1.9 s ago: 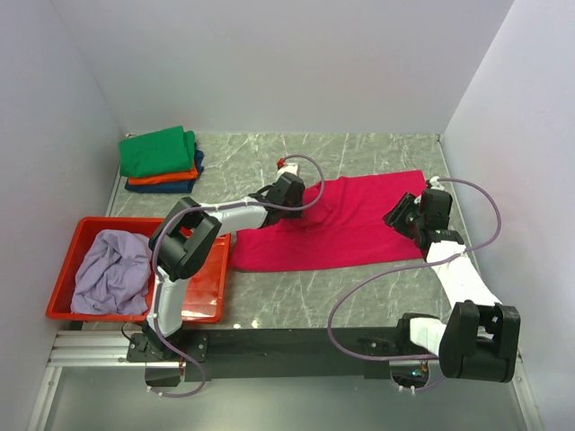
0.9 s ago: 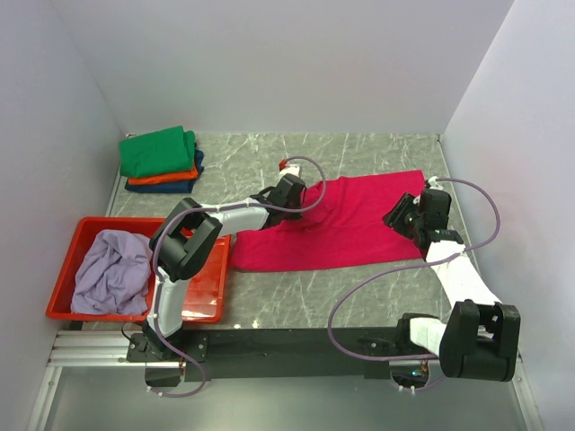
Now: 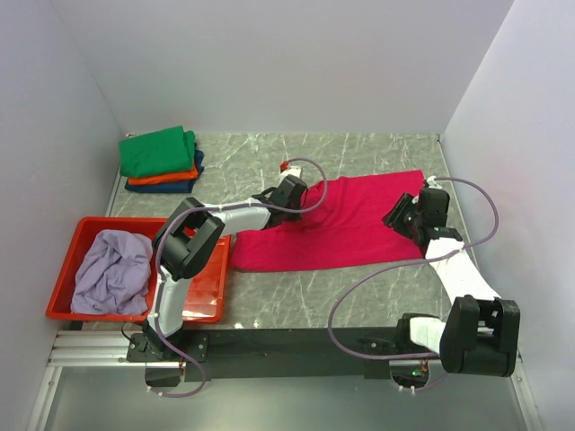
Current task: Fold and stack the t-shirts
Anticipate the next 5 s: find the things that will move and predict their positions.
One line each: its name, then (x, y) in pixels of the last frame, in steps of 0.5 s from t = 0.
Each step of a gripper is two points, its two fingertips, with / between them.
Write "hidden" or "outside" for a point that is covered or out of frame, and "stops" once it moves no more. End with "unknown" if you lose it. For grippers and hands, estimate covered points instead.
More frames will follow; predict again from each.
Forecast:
robot's left gripper: (295, 213)/(295, 213) (291, 206)/(291, 206) (288, 214)/(288, 214) (286, 211)/(286, 211) (282, 208)/(282, 208) (277, 208)/(277, 208) (274, 206)/(274, 206) (257, 201)/(257, 201) (250, 207)/(250, 207) (243, 216)/(243, 216) (241, 228)/(241, 228)
robot's right gripper: (384, 218)/(394, 224) (404, 175)/(415, 181) (418, 169)/(427, 176) (418, 169)/(427, 175) (415, 168)/(424, 174) (414, 170)/(420, 174) (415, 174)/(415, 174) (419, 179)/(419, 179) (428, 193)/(428, 193) (437, 200)/(437, 200) (441, 205)/(441, 205)

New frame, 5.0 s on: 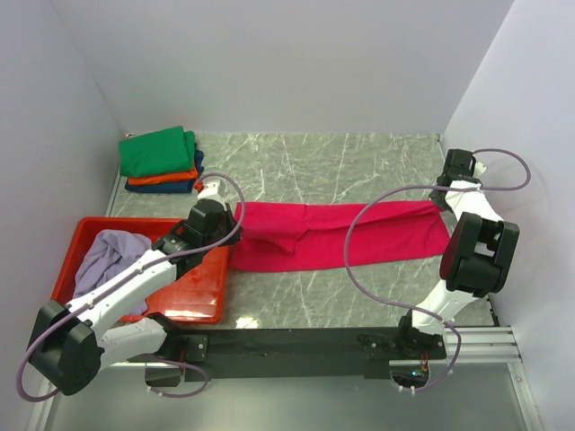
robot's left gripper: (241, 228)/(241, 228) (234, 236)/(249, 234) (242, 207)/(258, 205) (230, 204)/(243, 201) (238, 205)/(244, 203) (238, 201)/(238, 201) (235, 200)/(235, 200) (234, 200)/(234, 200) (235, 194)/(235, 194) (230, 192)/(238, 189) (245, 183)/(262, 179)
robot's right gripper: (441, 206)/(441, 206) (445, 216)/(455, 225) (433, 210)/(444, 218) (428, 206)/(439, 214) (431, 204)/(442, 211) (432, 203)/(443, 211) (429, 199)/(441, 207) (427, 204)/(435, 209) (433, 209)/(433, 209) (440, 210)/(445, 213) (425, 201)/(436, 207)

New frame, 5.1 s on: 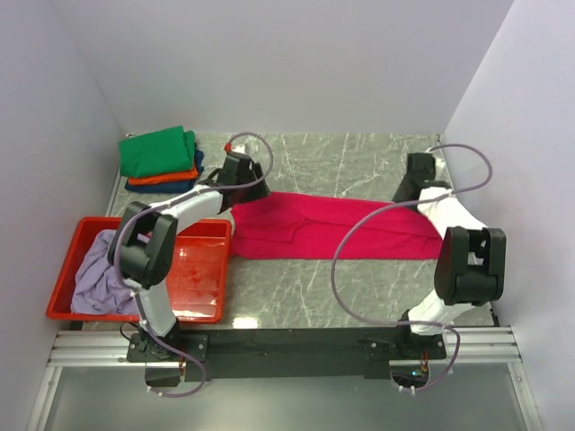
crimson t-shirt: (336, 228) (335, 223) (334, 218) (333, 218) (332, 219) (329, 221) (323, 226) (310, 233) (309, 233) (310, 233) (305, 229)
robot's left gripper: (252, 196)/(268, 192) (264, 196)/(280, 191) (269, 178)/(284, 173) (261, 172)/(278, 167) (263, 190)/(280, 185) (272, 184)/(288, 179) (272, 171)/(288, 166) (276, 166)/(292, 161) (267, 171)/(285, 167) (276, 181)/(293, 178) (289, 171)/(305, 168)
robot's right gripper: (402, 202)/(413, 207) (373, 217)/(384, 221) (365, 223)/(377, 227) (361, 232)/(375, 235) (374, 227)/(387, 231) (369, 231)/(383, 234) (338, 247)/(351, 247) (314, 256)/(327, 255) (339, 273)/(354, 274) (328, 290)/(343, 290) (304, 293)/(319, 292)

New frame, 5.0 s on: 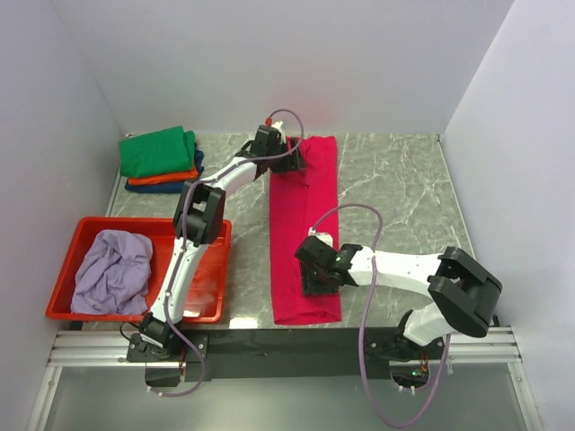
crimson t-shirt: (305, 229) (305, 229) (305, 229) (305, 229) (305, 229) (305, 229) (305, 229) (305, 225) (305, 217) (305, 206) (305, 196)
robot's left gripper: (290, 171)/(306, 168) (284, 167)/(304, 165) (263, 244)/(285, 244) (252, 280)/(274, 278) (253, 304)/(275, 301) (263, 313)/(281, 312) (272, 317)/(277, 317) (278, 317)/(278, 317) (276, 296)/(276, 296) (276, 243)/(276, 243) (278, 205)/(278, 205)
robot's right gripper: (304, 293)/(319, 292) (313, 281)/(329, 281) (327, 299)/(344, 299) (328, 310)/(345, 310) (326, 314)/(338, 315) (327, 314)/(338, 315) (330, 315)/(336, 316) (332, 316)/(332, 316) (332, 295)/(332, 295) (335, 248)/(335, 248) (330, 204)/(330, 204)

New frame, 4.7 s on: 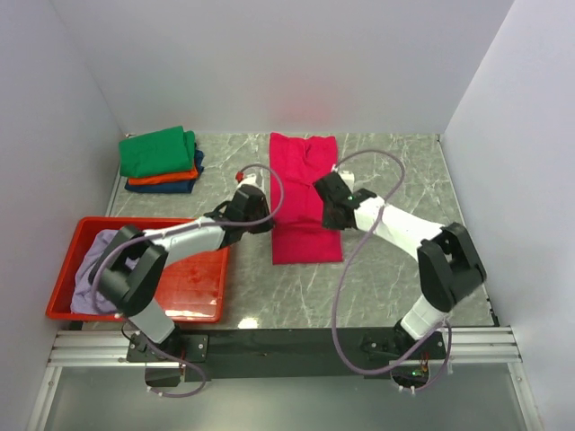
crimson t-shirt: (305, 200) (305, 193) (305, 189) (305, 189) (305, 189) (305, 197) (304, 217) (303, 223) stops
robot's left gripper: (274, 223)/(274, 223) (280, 191)/(280, 191) (276, 190)/(276, 190) (271, 189)/(285, 187) (300, 225)/(314, 224) (304, 240)/(318, 239) (301, 266)/(316, 267) (284, 270)/(310, 272) (252, 286)/(279, 283) (252, 281)/(276, 277) (256, 280)/(271, 277)
robot's right gripper: (332, 225)/(332, 225) (333, 199)/(333, 199) (330, 194)/(330, 194) (331, 187)/(344, 188) (320, 194)/(331, 195) (312, 205)/(322, 205) (316, 194)/(326, 194) (333, 219)/(347, 220) (335, 262)/(349, 262) (334, 273)/(348, 274) (331, 279)/(345, 279)

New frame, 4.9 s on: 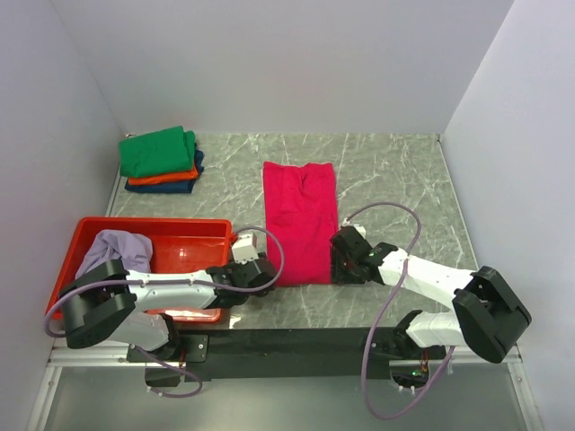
crimson t-shirt: (303, 224) (302, 224) (301, 225) (302, 237) (308, 253) (311, 254) (313, 255) (314, 252) (314, 248) (314, 245) (314, 243)
robot's left gripper: (256, 280)/(271, 277) (261, 279)/(276, 276) (273, 280)/(275, 280) (271, 288)/(271, 288) (273, 321)/(273, 321) (276, 333)/(276, 333) (289, 268)/(289, 268) (283, 246)/(283, 246) (282, 232)/(282, 232) (282, 223)/(282, 223) (282, 218)/(282, 218)
robot's right gripper: (331, 279)/(345, 279) (328, 275)/(341, 276) (331, 275)/(336, 276) (329, 285)/(329, 285) (337, 323)/(337, 323) (337, 333)/(337, 333) (347, 279)/(347, 279) (351, 247)/(351, 247) (348, 229)/(348, 229) (345, 222)/(345, 222) (342, 215)/(342, 215)

